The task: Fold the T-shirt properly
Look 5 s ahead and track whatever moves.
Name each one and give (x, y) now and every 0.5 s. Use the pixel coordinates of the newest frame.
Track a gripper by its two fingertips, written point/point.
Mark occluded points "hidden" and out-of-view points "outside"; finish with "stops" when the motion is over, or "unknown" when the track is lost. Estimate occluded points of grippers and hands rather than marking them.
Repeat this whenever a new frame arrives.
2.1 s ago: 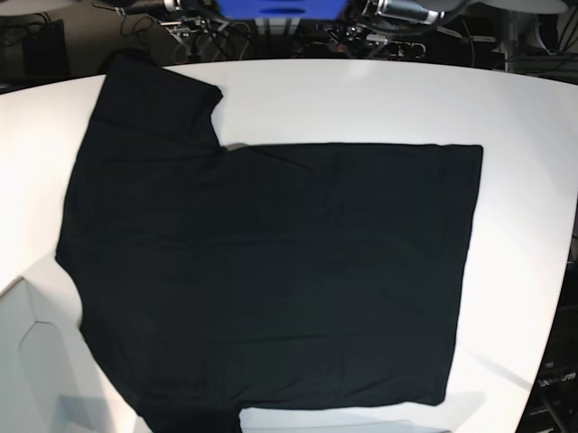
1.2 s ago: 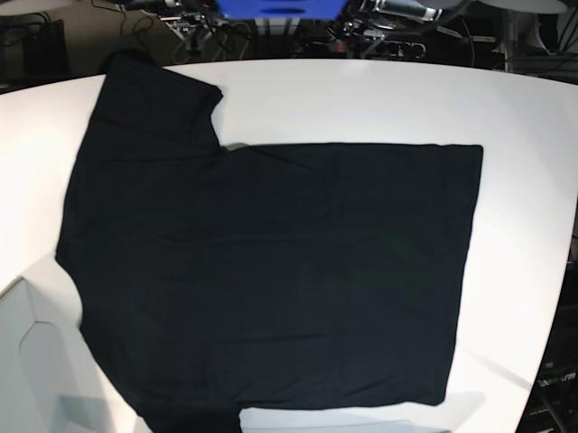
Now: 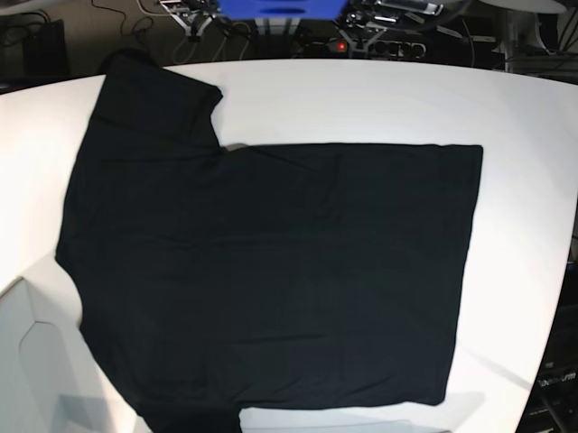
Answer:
robot's left gripper: (351, 18)/(351, 18) (362, 11)/(362, 11) (374, 6)/(373, 6) (381, 14)/(381, 14) (381, 14)/(381, 14) (405, 25)/(405, 25) (432, 59)/(432, 59) (482, 103)/(461, 104) (492, 137)/(463, 141) (493, 151)/(465, 158) (482, 153)/(455, 161)
robot's right gripper: (205, 7)/(203, 7) (201, 8)/(200, 8) (194, 2)/(192, 2) (185, 4)/(183, 4) (184, 4)/(182, 4) (178, 18)/(176, 18) (164, 49)/(162, 49) (162, 85)/(160, 85) (154, 125)/(127, 126) (146, 132)/(119, 133) (138, 132)/(111, 132)

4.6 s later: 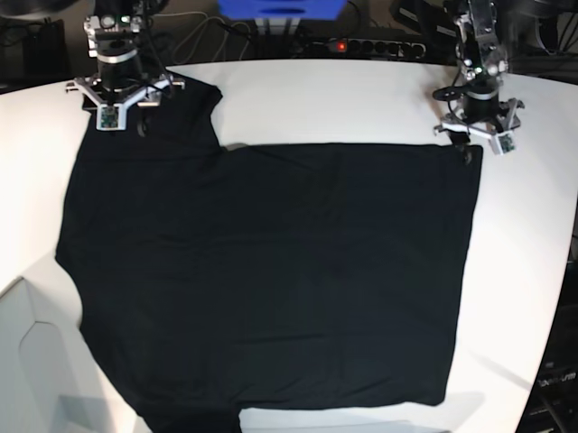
black T-shirt: (255, 263) (255, 263) (255, 263) (255, 262) (255, 262) (255, 262) (255, 254) (255, 240) (254, 231) (254, 246) (258, 269)
robot's left gripper: (492, 149)/(464, 157) (480, 153)/(456, 159) (470, 156)/(468, 156) (470, 154)/(468, 154) (470, 154)/(468, 154) (470, 154)/(468, 154) (482, 153)/(480, 154) (481, 127)/(479, 128) (485, 113)/(483, 113) (490, 145)/(488, 145) (495, 189)/(493, 190)
robot's right gripper: (145, 133)/(118, 133) (133, 131)/(106, 131) (107, 133)/(80, 133) (110, 131)/(80, 131) (116, 126)/(88, 127) (115, 121)/(109, 122) (88, 129)/(86, 130) (74, 105)/(72, 105) (77, 96)/(75, 97) (70, 147)/(68, 147) (81, 220)/(79, 220)

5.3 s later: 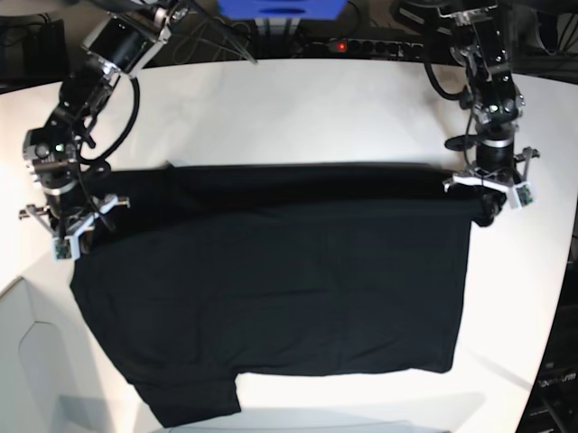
black T-shirt: (260, 275) (259, 281) (260, 282) (260, 282) (260, 282) (260, 282) (260, 282) (260, 281) (257, 279) (252, 281) (252, 249)
robot's left gripper: (493, 213)/(491, 214) (493, 238)/(491, 239) (489, 245)/(487, 246) (476, 255)/(474, 256) (495, 239)/(463, 254) (488, 200)/(459, 214) (469, 207)/(468, 208) (470, 204)/(468, 204) (471, 189)/(469, 190) (489, 231)/(487, 232) (481, 215)/(479, 216)
robot's right gripper: (87, 247)/(85, 248) (89, 263)/(87, 263) (91, 288)/(90, 288) (116, 287)/(114, 287) (121, 292)/(95, 297) (115, 247)/(88, 254) (77, 212)/(52, 214) (71, 207)/(49, 206) (59, 187)/(55, 187) (29, 239)/(25, 240) (26, 204)/(22, 204)

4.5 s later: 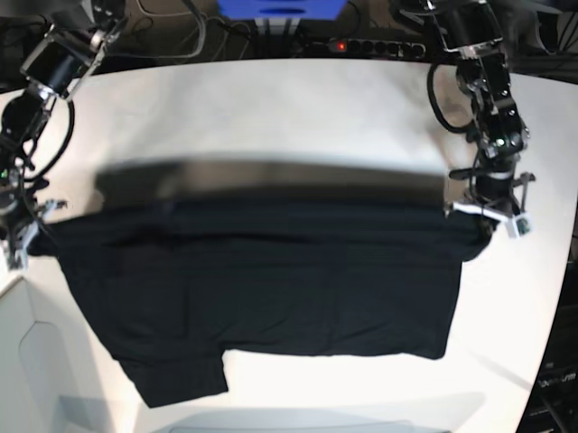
black T-shirt: (252, 281) (252, 249) (253, 217) (254, 193) stops
robot's left gripper: (489, 231)/(487, 232) (481, 215)/(479, 216) (481, 146)/(479, 147) (479, 114)/(478, 114) (479, 106)/(477, 106) (510, 119)/(481, 127) (528, 143)/(501, 155) stops
robot's right gripper: (29, 239)/(25, 240) (26, 204)/(22, 204) (34, 150)/(30, 151) (45, 113)/(41, 115) (48, 112)/(33, 117) (49, 162)/(29, 167) (149, 210)/(126, 222) (198, 216)/(176, 233) (208, 216)/(192, 229) (207, 233)/(206, 234) (244, 232)/(243, 234)

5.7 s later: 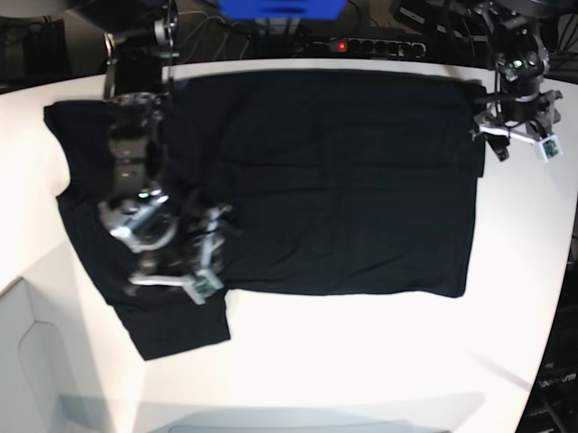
robot's left gripper: (530, 142)/(502, 154) (509, 112)/(482, 123) (490, 119)/(462, 128) (491, 121)/(464, 131) (496, 120)/(468, 129) (532, 181)/(505, 195) (475, 272)/(449, 286) (467, 293)/(440, 301) (465, 289)/(438, 297) (448, 288)/(446, 289) (454, 282)/(452, 282)
robot's right gripper: (217, 263)/(198, 280) (77, 190)/(55, 198) (64, 131)/(43, 138) (61, 117)/(41, 122) (41, 99)/(21, 104) (54, 204)/(32, 207) (99, 286)/(80, 287) (97, 276)/(79, 275) (100, 281)/(82, 277) (99, 282)/(82, 277) (94, 282)/(93, 282)

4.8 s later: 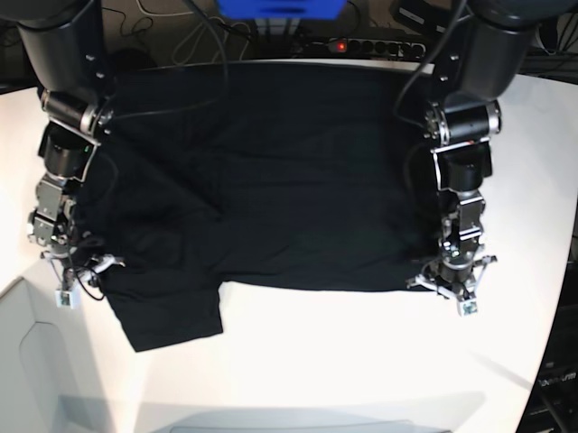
black T-shirt: (251, 183) (252, 181) (252, 167) (251, 149) (252, 137) (254, 132) stops
robot's left gripper: (449, 285)/(447, 286) (458, 270)/(457, 270) (481, 260)/(479, 260) (497, 219)/(496, 219) (488, 164)/(487, 164) (488, 150)/(486, 150) (483, 139)/(481, 140) (491, 134)/(474, 141) (494, 132)/(473, 141) stops
robot's right gripper: (102, 279)/(100, 279) (82, 296)/(80, 296) (76, 267)/(74, 267) (54, 223)/(52, 223) (57, 187)/(55, 187) (59, 163)/(57, 164) (64, 149)/(60, 149) (76, 193)/(50, 197) (108, 221)/(84, 224) (118, 218)/(110, 220) (88, 211)/(86, 211)

